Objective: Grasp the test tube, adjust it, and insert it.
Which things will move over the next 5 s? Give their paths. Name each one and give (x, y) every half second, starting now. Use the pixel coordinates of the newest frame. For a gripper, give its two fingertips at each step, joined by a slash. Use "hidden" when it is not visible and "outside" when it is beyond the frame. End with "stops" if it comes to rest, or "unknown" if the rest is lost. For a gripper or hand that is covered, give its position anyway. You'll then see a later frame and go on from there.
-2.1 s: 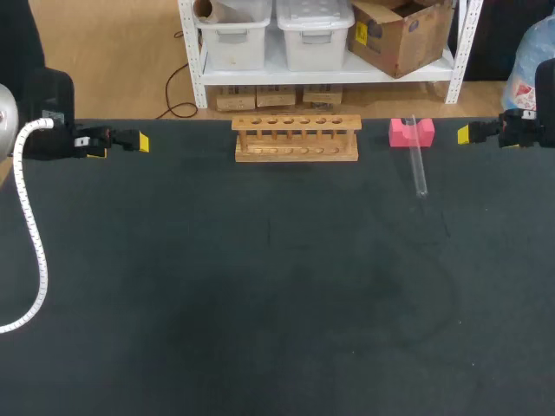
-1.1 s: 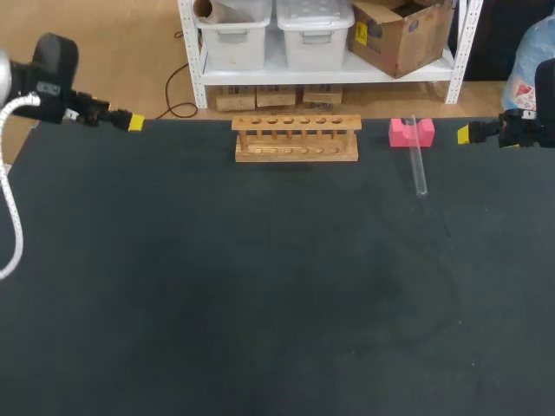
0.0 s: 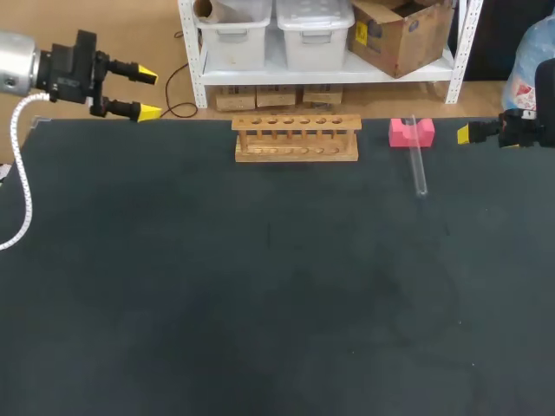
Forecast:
robot's left gripper: (156, 80)/(158, 110) (170, 82)/(171, 111) stops
robot's right gripper: (461, 138)/(500, 141) (461, 138)/(500, 141) (462, 138)/(500, 140) (448, 134)/(489, 126) (414, 129)/(458, 122) (412, 141)/(457, 133) (402, 153)/(448, 142) (393, 154)/(439, 145) (394, 156)/(438, 148) (402, 155)/(424, 150) (406, 157)/(424, 153)

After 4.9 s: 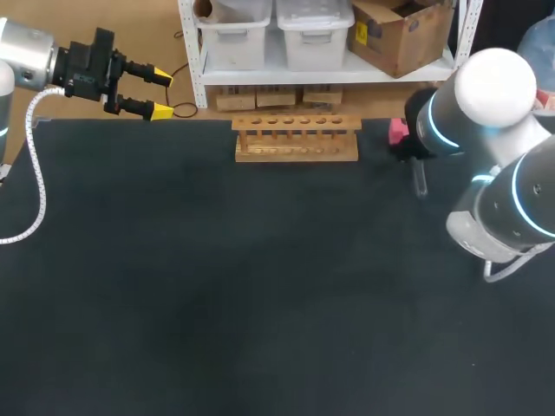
clear glass test tube: (416, 156) (417, 155) (421, 154) (424, 142) (417, 129) (393, 130) (370, 130) (350, 130) (338, 133) (324, 134) (321, 144)
robot's right gripper: (405, 156)/(424, 152) (410, 157)/(422, 155) (414, 157)/(424, 155) (421, 146)/(431, 145) (414, 129)/(426, 129) (392, 128)/(404, 127) (361, 131)/(373, 130) (343, 131)/(355, 130) (330, 136)/(342, 135) (318, 139)/(328, 138) (316, 144)/(327, 143)

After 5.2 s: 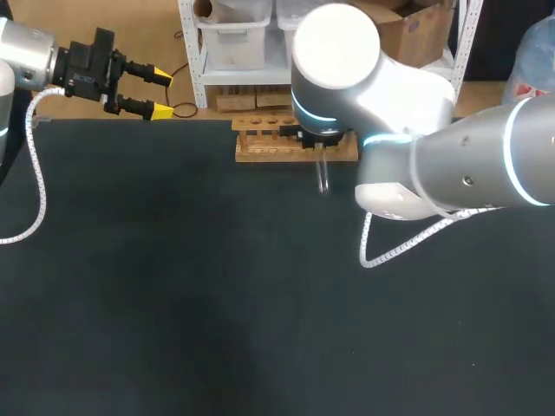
clear glass test tube: (320, 147) (320, 150) (321, 152) (334, 137) (355, 133) (376, 133) (376, 133) (377, 131) (377, 129) (377, 127) (369, 127)
robot's right gripper: (315, 146)/(325, 145) (314, 150)/(325, 149) (316, 150)/(326, 149) (327, 132)/(338, 131) (360, 122)/(372, 121) (371, 123)/(383, 123) stops

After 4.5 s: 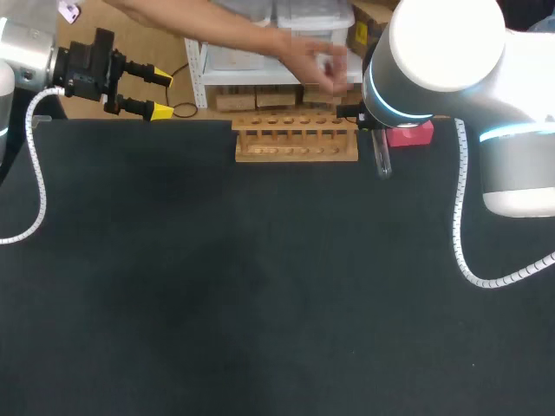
clear glass test tube: (377, 127) (369, 127) (360, 126) (350, 126) (334, 130) (319, 134) (319, 145) (320, 150) (326, 145) (348, 127) (377, 117)
robot's right gripper: (371, 124)/(383, 123) (371, 124)/(383, 123) (369, 121)/(382, 120) (341, 124)/(352, 124) (318, 134)/(329, 133) (315, 139)/(326, 139) (315, 144)/(326, 143) (316, 147)/(327, 147) (319, 140)/(330, 140) (345, 121)/(357, 121) (373, 115)/(385, 115)

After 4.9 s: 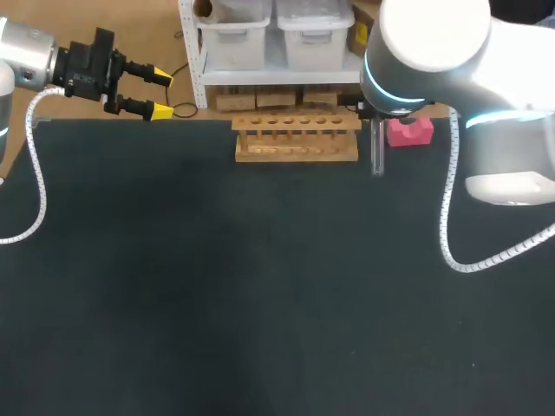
clear glass test tube: (377, 120) (374, 104) (370, 89) (365, 72) (351, 56) (336, 50) (331, 51) (331, 55) (329, 63) (328, 69) (326, 74)
robot's right gripper: (372, 115)/(384, 115) (374, 118)/(386, 117) (368, 101)/(380, 100) (359, 67)/(371, 67) (342, 55)/(354, 56) (328, 52)/(339, 52) (323, 48)/(334, 48) (322, 55)/(333, 56) (320, 62)/(332, 62) (321, 64)/(332, 64) (320, 68)/(331, 68)

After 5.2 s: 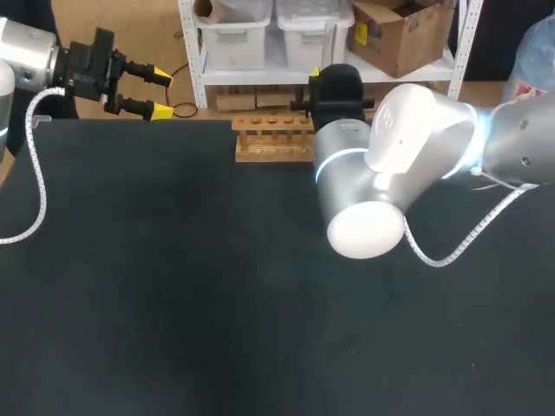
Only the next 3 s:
clear glass test tube: (326, 75) (325, 83) (325, 91) (324, 98) (323, 100) stops
robot's right gripper: (320, 71)/(331, 71) (316, 81)/(327, 81) (319, 92)/(330, 92) (318, 94)/(328, 94) (318, 97)/(328, 97) (318, 99)/(329, 99) (305, 97)/(342, 97)

